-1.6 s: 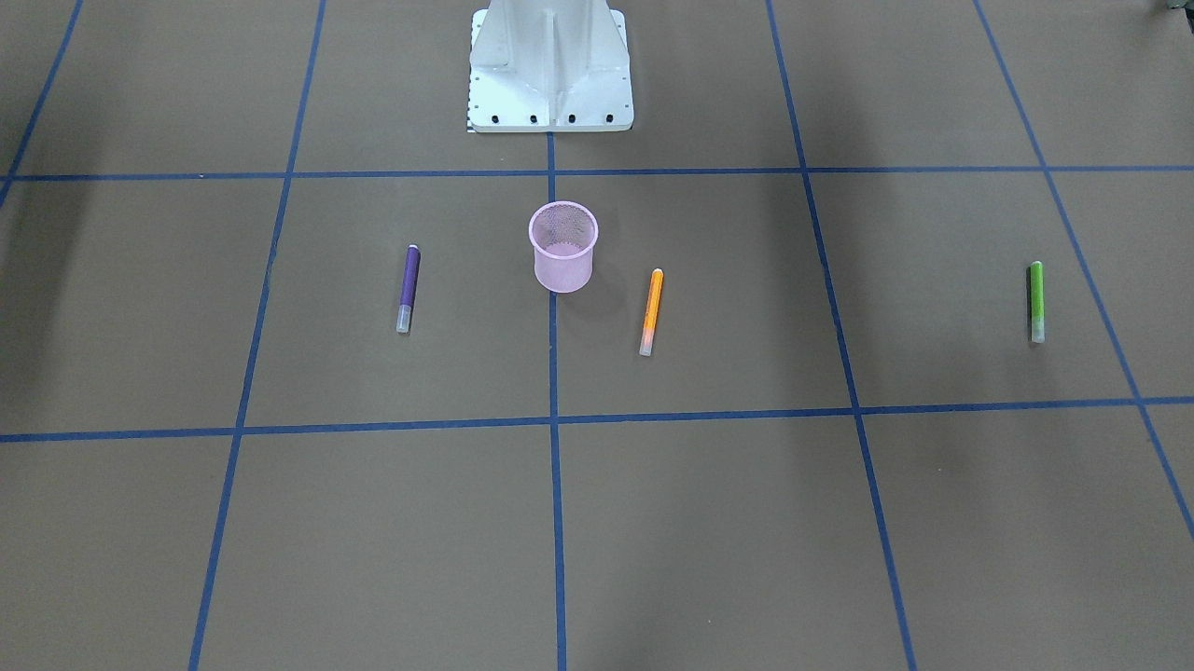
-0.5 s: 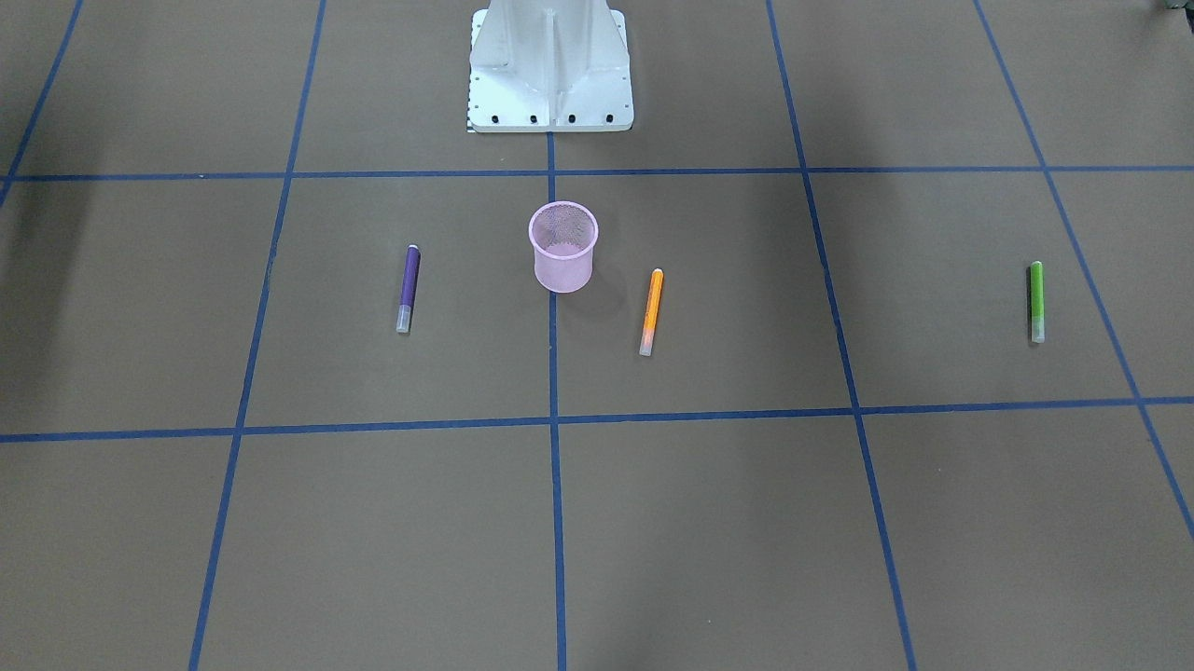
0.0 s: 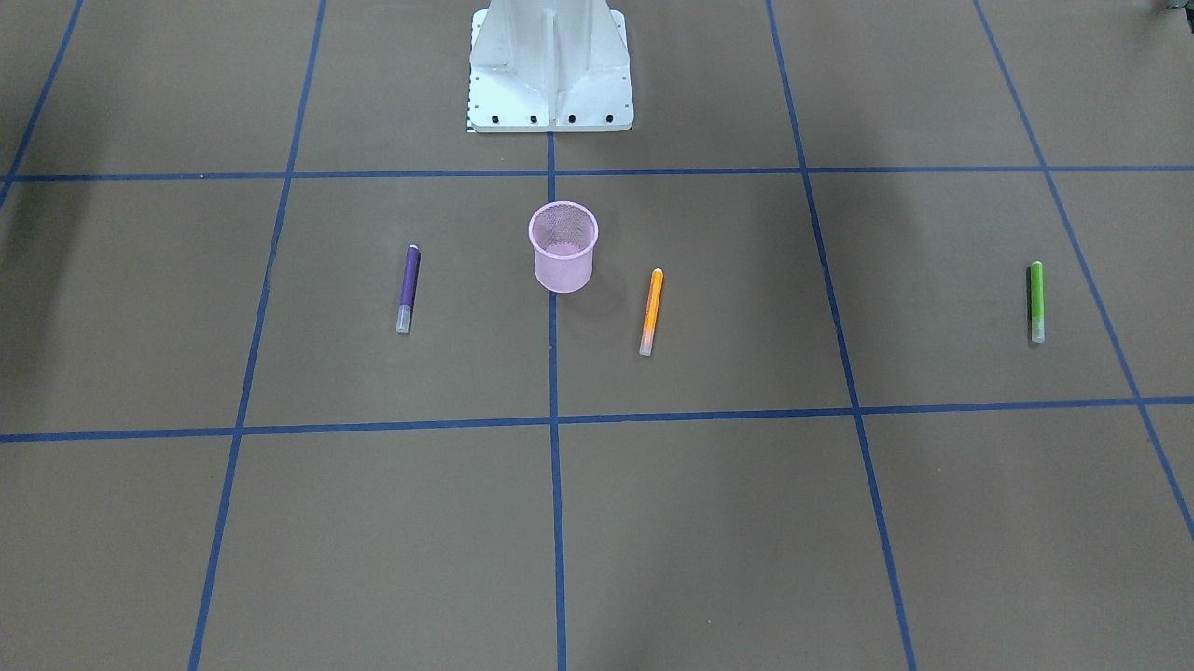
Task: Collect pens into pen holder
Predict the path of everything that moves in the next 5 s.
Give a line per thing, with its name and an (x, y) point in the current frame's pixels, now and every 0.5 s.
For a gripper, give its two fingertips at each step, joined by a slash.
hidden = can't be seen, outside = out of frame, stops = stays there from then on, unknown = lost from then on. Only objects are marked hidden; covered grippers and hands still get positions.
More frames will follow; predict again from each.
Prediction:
robot's right gripper: outside outside outside outside outside outside outside outside outside (38, 355)/(23, 364) (282, 322)/(269, 332)

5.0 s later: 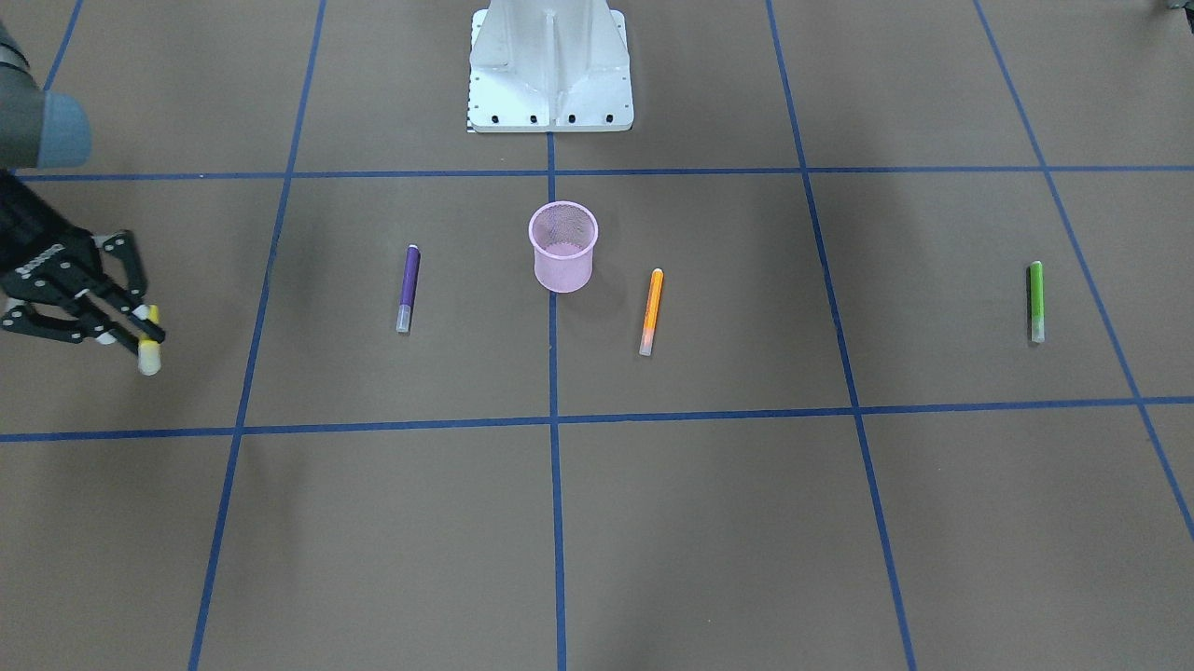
yellow highlighter pen: (149, 339) (324, 281) (500, 223) (574, 210) (570, 231) (568, 240) stops
robot's left gripper: outside outside outside outside outside outside outside/(1186, 240) (1162, 292)/(1094, 274) (1104, 319)/(1042, 305) (1062, 320)/(1025, 311) (1050, 318)/(1021, 310)
robot's right gripper: (288, 320)/(276, 331) (509, 236)/(499, 247) (583, 193)/(574, 203) (595, 212)/(587, 221) (608, 197)/(583, 226) (606, 199)/(555, 249) (472, 304)/(399, 337) (197, 372)/(102, 399) outside outside outside

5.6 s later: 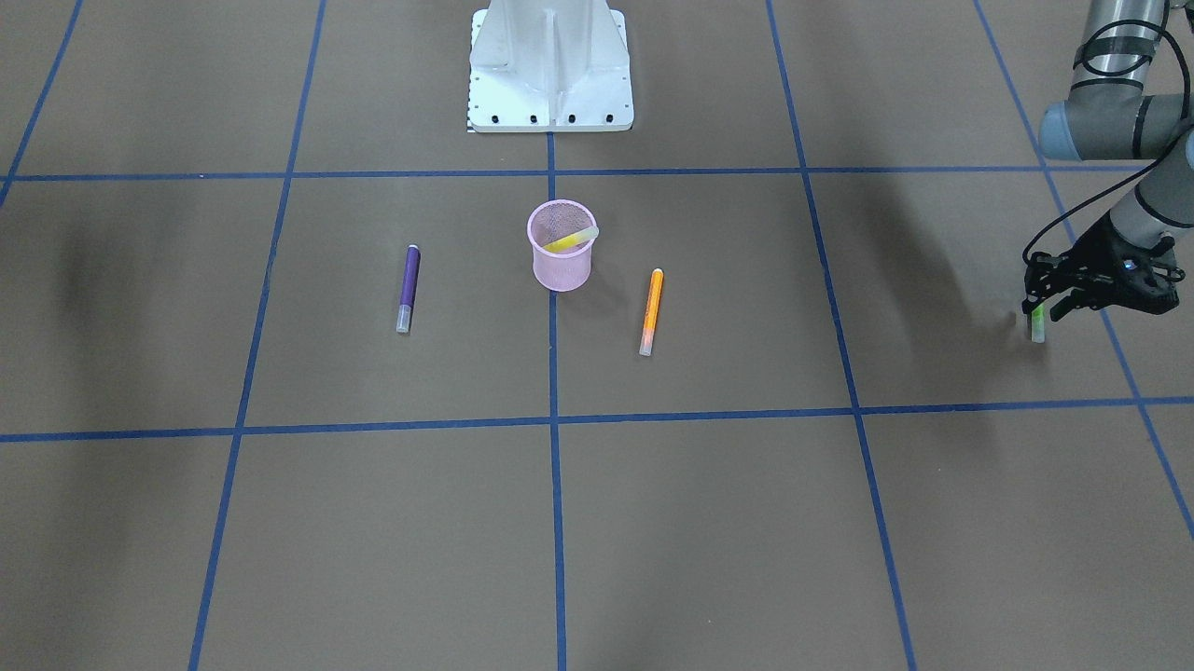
green highlighter pen: (1035, 302) (1035, 302) (1035, 302) (1035, 302) (1024, 303) (1013, 303) (959, 294) (810, 262) (661, 230) (561, 216) (558, 236)
robot's left gripper: (1050, 317)/(1023, 310) (1050, 317)/(1026, 311) (1049, 317)/(1027, 311) (1046, 317)/(1026, 311) (1043, 316)/(1028, 312) (1033, 315)/(1022, 312) (984, 320)/(973, 314) (831, 299)/(821, 288) (624, 238)/(617, 226) (544, 224)/(537, 213) (545, 237)/(529, 212)

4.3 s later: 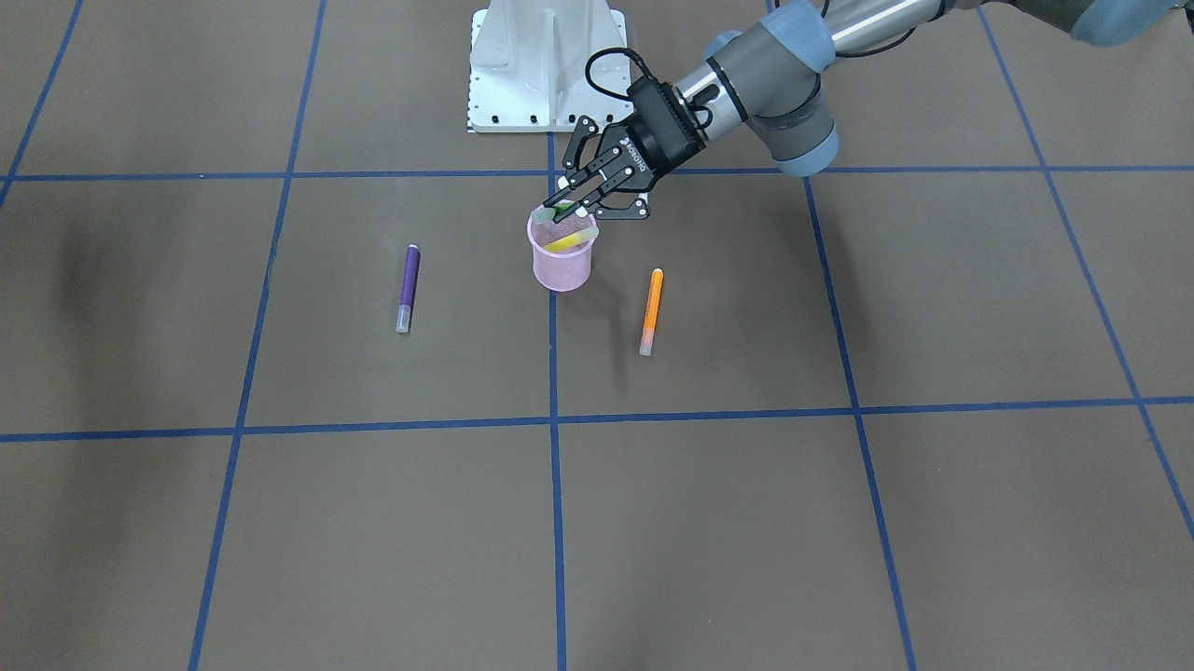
green highlighter pen: (562, 209) (559, 229) (556, 248) stops
robot's left gripper: (555, 218)/(547, 207) (541, 230)/(533, 218) (564, 249)/(528, 196) (630, 284)/(579, 234) (699, 310)/(638, 283) (691, 321)/(632, 304) (669, 318)/(631, 307) (662, 317)/(635, 309) (661, 318)/(638, 312) (657, 319)/(640, 315) (640, 308)/(629, 305)
robot's right gripper: outside outside outside outside (71, 343)/outside stops

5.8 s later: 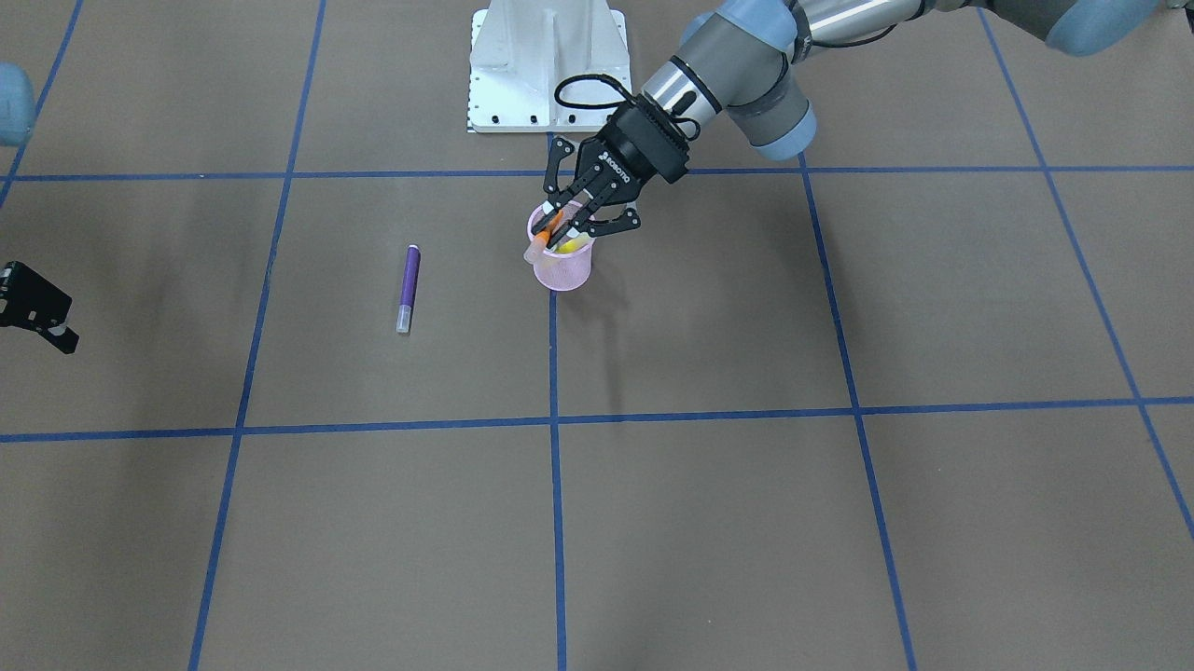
robot's left gripper: (544, 242)/(534, 232) (524, 217)/(515, 206) (525, 218)/(518, 207) (534, 234)/(527, 224) (544, 241)/(517, 200) (562, 253)/(519, 195) (645, 294)/(587, 245) (769, 273)/(697, 240) (801, 252)/(724, 220) (807, 255)/(729, 224) (811, 261)/(732, 232)
robot's right gripper: (71, 349)/outside (70, 350)/outside (69, 352)/outside (69, 352)/outside (70, 352)/outside (75, 350)/outside (117, 339)/(31, 355) (210, 312)/(131, 323) (319, 299)/(246, 304) (393, 280)/(326, 281) (425, 277)/(367, 278)

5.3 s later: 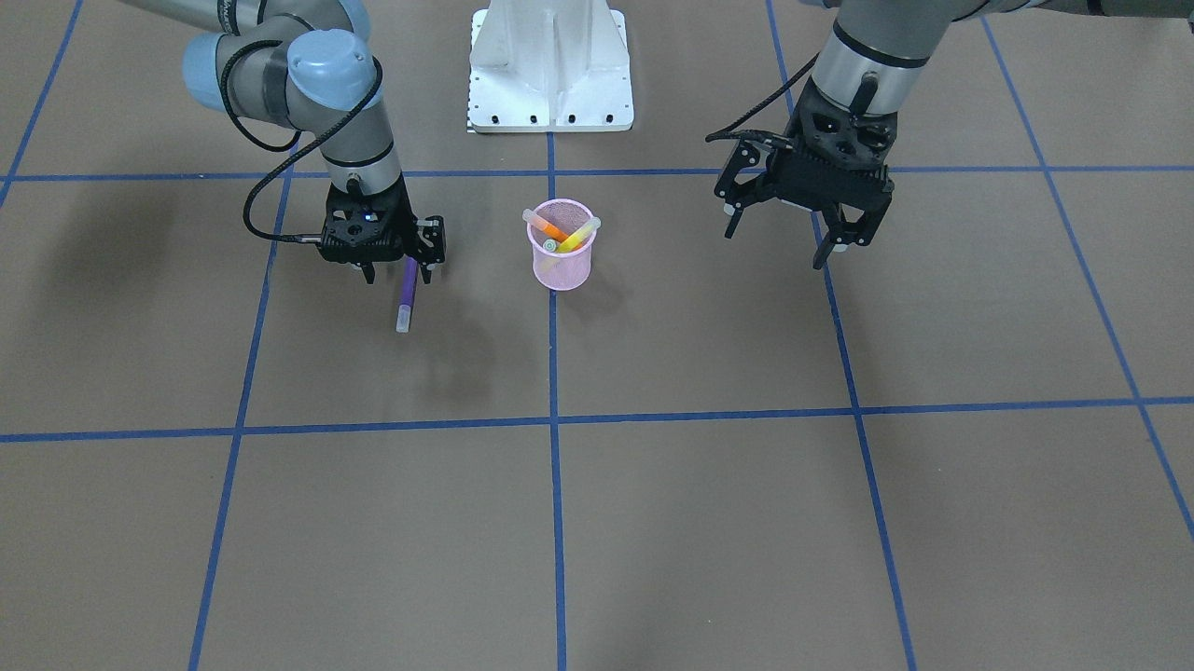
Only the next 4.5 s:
purple highlighter pen: (407, 289) (407, 289) (407, 289) (407, 289) (407, 289) (407, 289) (407, 289) (408, 289) (420, 293) (437, 299)
robot's right gripper: (428, 283)/(381, 284) (419, 289)/(390, 290) (415, 292)/(390, 292) (419, 295)/(396, 296) (419, 298)/(395, 298) (418, 298)/(396, 299) (416, 299)/(396, 299) (416, 299)/(397, 299) (417, 301)/(405, 301) (439, 305)/(425, 307)

